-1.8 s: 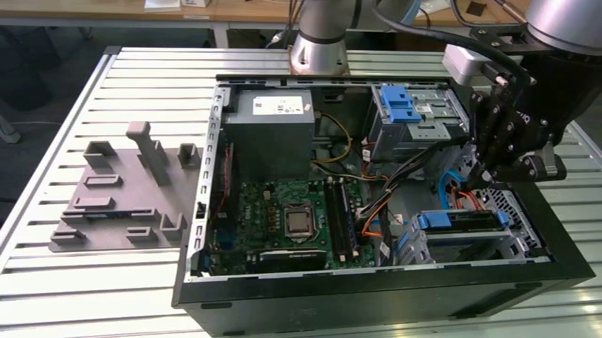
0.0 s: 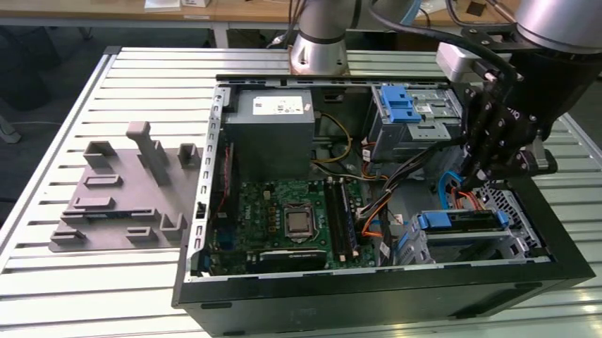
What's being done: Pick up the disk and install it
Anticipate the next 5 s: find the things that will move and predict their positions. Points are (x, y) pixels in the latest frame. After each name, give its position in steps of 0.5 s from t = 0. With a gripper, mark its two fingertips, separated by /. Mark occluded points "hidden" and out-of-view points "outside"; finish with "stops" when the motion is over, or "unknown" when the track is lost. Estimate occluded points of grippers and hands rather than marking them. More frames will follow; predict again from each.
gripper: (468, 176)/(473, 184) (465, 176)/(470, 186) (462, 179)/(468, 189) (462, 182)/(466, 189) (463, 185)/(465, 189) (464, 188)/(466, 192) (461, 190)/(463, 194) (461, 194)/(463, 198) (462, 199)/(464, 203) (463, 202)/(465, 206) (463, 204)/(465, 208)

